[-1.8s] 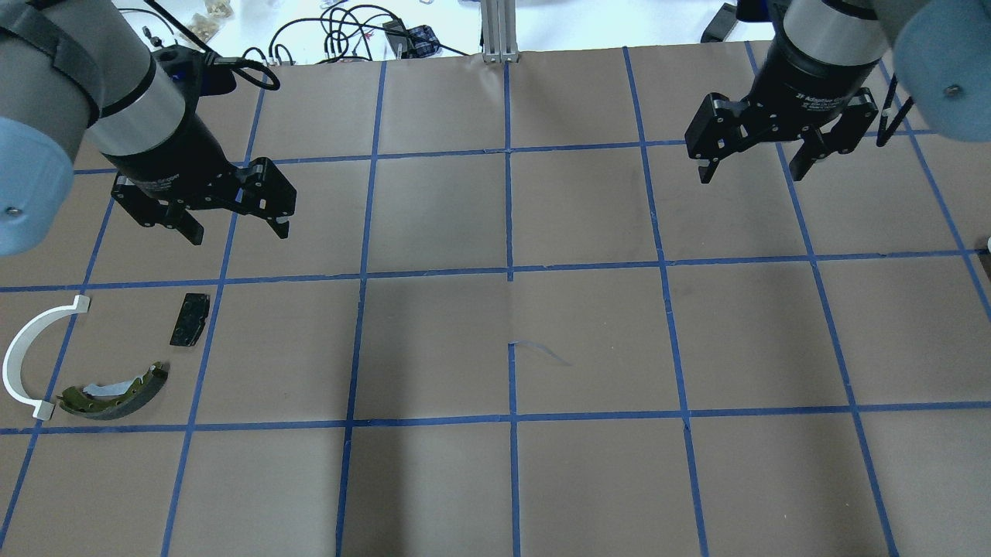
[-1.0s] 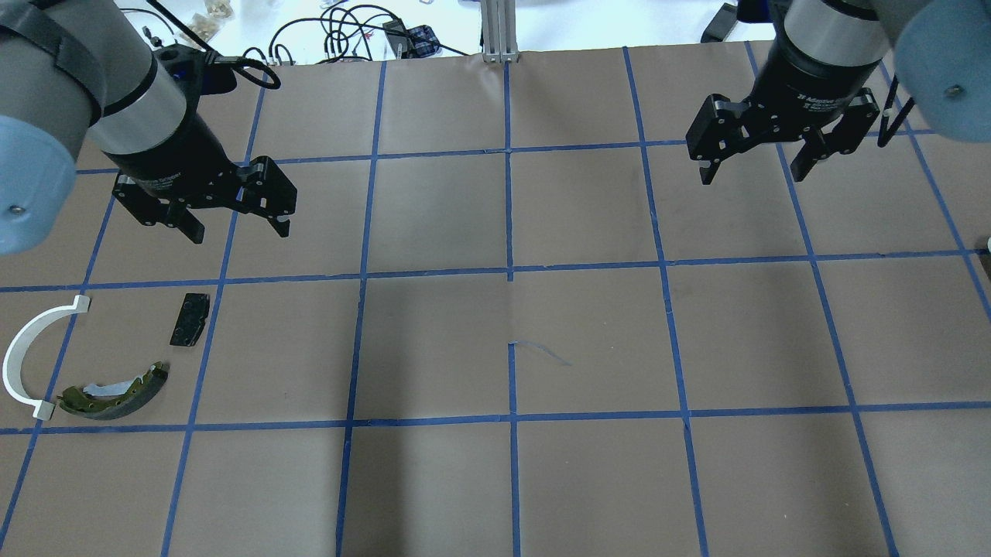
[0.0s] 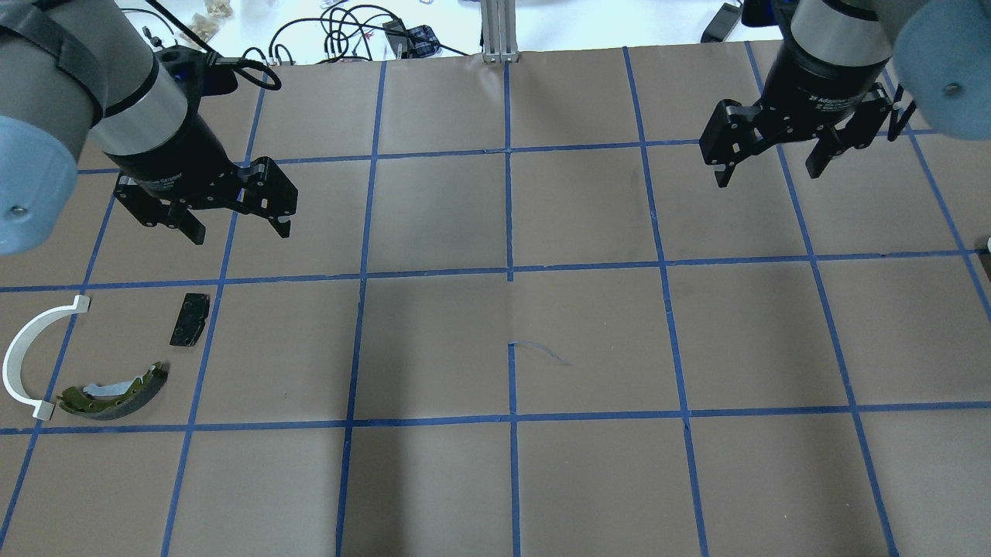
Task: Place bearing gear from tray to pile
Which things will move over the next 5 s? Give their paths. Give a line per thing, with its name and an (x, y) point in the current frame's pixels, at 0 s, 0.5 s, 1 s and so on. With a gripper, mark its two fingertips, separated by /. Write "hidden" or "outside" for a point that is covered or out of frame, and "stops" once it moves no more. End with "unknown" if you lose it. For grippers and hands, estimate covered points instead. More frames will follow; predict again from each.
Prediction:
robot's right gripper: (727, 181)/(813, 170) (820, 180)/(898, 165) (955, 194)/outside outside outside outside outside outside outside (961, 226)/(968, 220) (742, 234)/(752, 231)

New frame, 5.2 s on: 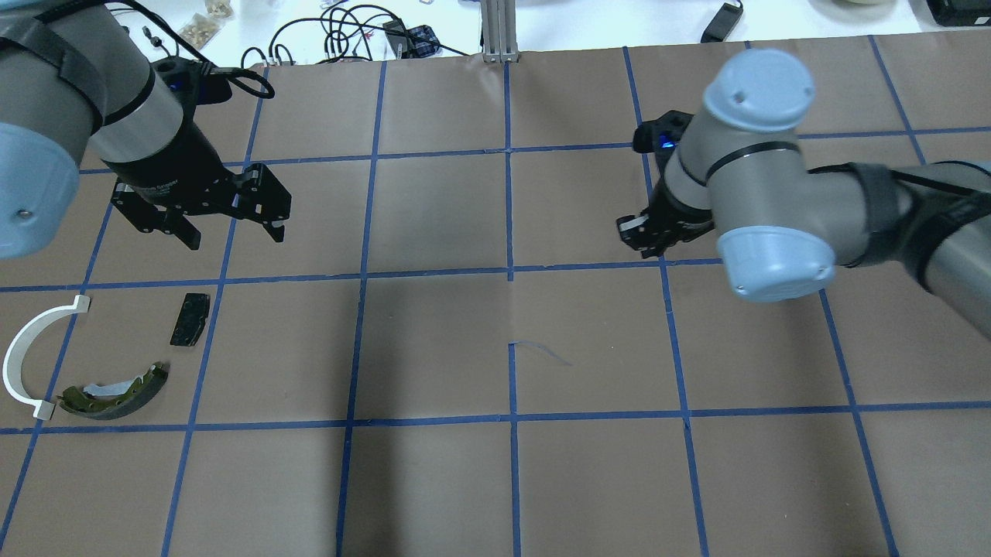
small black bearing gear: (647, 254) (519, 297) (500, 305) stops
robot's left gripper: (202, 243)/(279, 236) (195, 234)/(271, 226) (203, 234)/(276, 228) (235, 226)/(303, 223) (317, 227)/(380, 225) (407, 245)/(466, 243) (447, 265)/(502, 262) (467, 286)/(519, 286) (478, 296)/(517, 296) (482, 301)/(511, 301) (491, 302)/(501, 302)
robot's right gripper: (649, 254)/(658, 252) (521, 301)/(529, 301) (501, 298)/(518, 299) (536, 248)/(593, 248) (727, 209)/(785, 193) (924, 224)/(980, 195) outside outside outside outside outside

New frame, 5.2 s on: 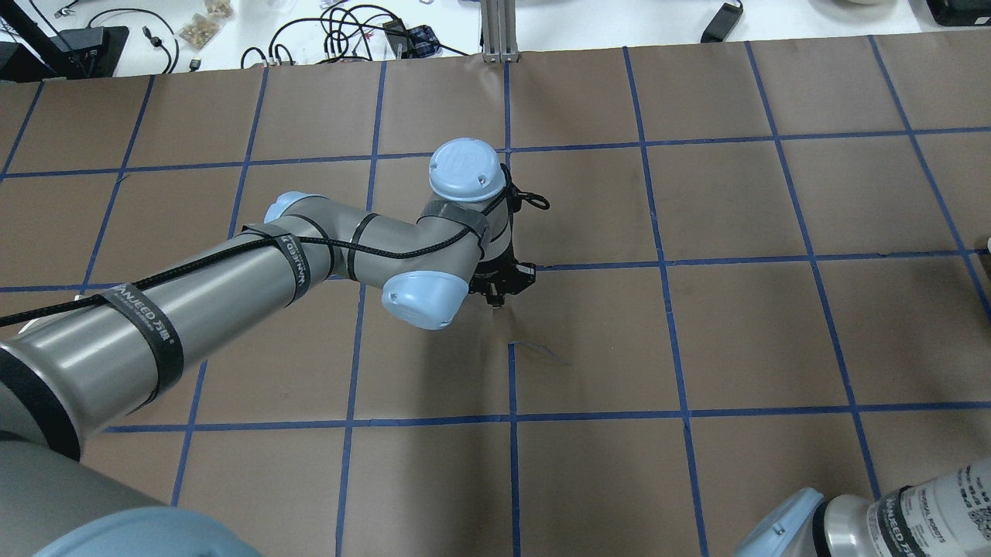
small black bearing gear: (497, 300) (397, 281) (298, 262) (212, 256) (166, 289) (136, 314) stops
small black bearing gear: hidden hidden hidden hidden hidden (559, 250) (490, 292) (486, 309) stops
robot's left gripper: (491, 299)/(499, 299) (440, 259)/(449, 259) (302, 229)/(310, 229) (191, 253)/(199, 254) (130, 294)/(138, 296) (134, 309)/(141, 311) (139, 317)/(148, 320) (107, 303)/(153, 314) (133, 270)/(187, 277) (240, 236)/(298, 235) (340, 251)/(397, 238)
robot's right gripper: outside outside outside outside (751, 206)/(766, 202) (549, 249)/(564, 248) (485, 289)/(500, 289) (465, 281)/(515, 282) (477, 224)/(540, 225) (565, 169)/(640, 162) (638, 152)/(722, 142)

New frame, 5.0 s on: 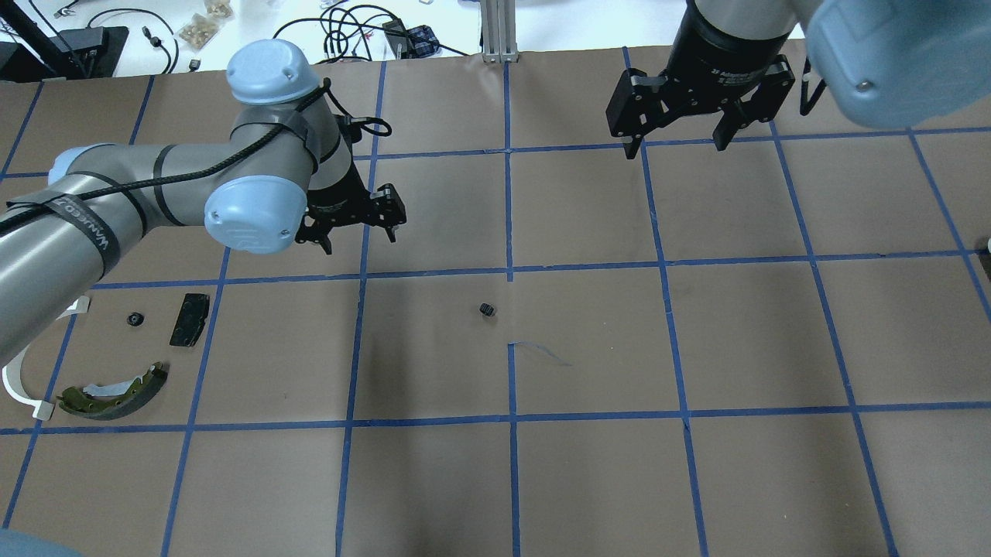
small black bearing gear: (486, 309) (486, 309) (486, 309) (486, 309) (486, 309) (486, 308) (432, 270) (317, 242) (203, 251) (145, 285) (134, 303)
robot's left gripper: (333, 249)/(390, 237) (405, 274)/(456, 247) (449, 296)/(493, 264) (464, 307)/(503, 279) (466, 314)/(501, 289) (480, 305)/(487, 300) (436, 268)/(443, 265) (316, 232)/(324, 230) (201, 244)/(210, 243) (133, 282)/(141, 282) (132, 298)/(140, 298)
robot's right gripper: (634, 154)/(717, 144) (657, 131)/(742, 123) (658, 117)/(744, 115) (659, 114)/(744, 113) (658, 113)/(743, 113) (658, 112)/(743, 114) (659, 112)/(744, 114) (660, 119)/(746, 122) (661, 130)/(748, 133) stops

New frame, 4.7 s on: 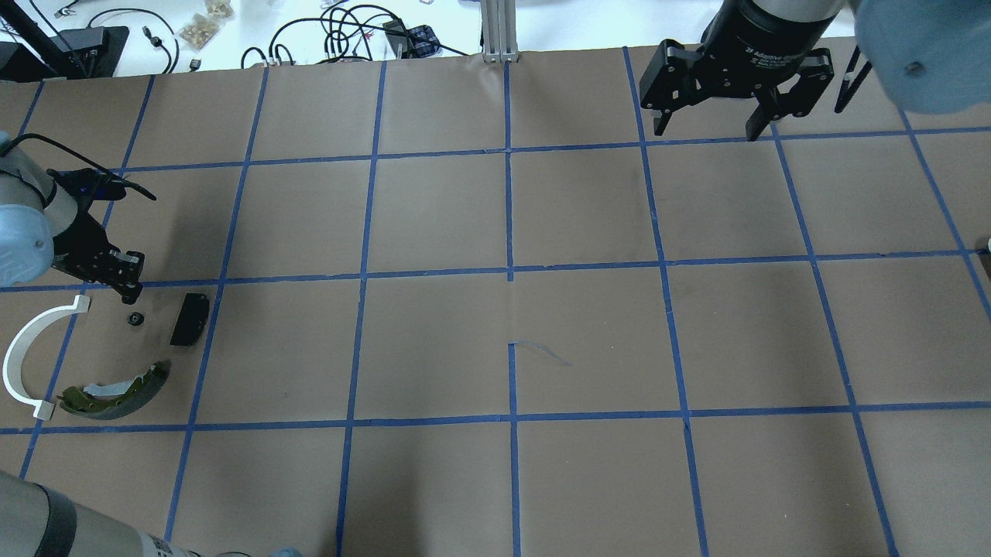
small black bearing gear: (130, 297) (137, 306) (142, 314) (144, 317) stops
robot's left gripper: (130, 291)/(137, 291) (134, 301)/(142, 301) (141, 310)/(149, 310) (142, 312)/(149, 312) (134, 311)/(153, 312) (107, 300)/(159, 302) (98, 251)/(155, 249) (131, 176)/(195, 171) (191, 157)/(263, 150) (201, 175)/(278, 169) (209, 214)/(287, 209)

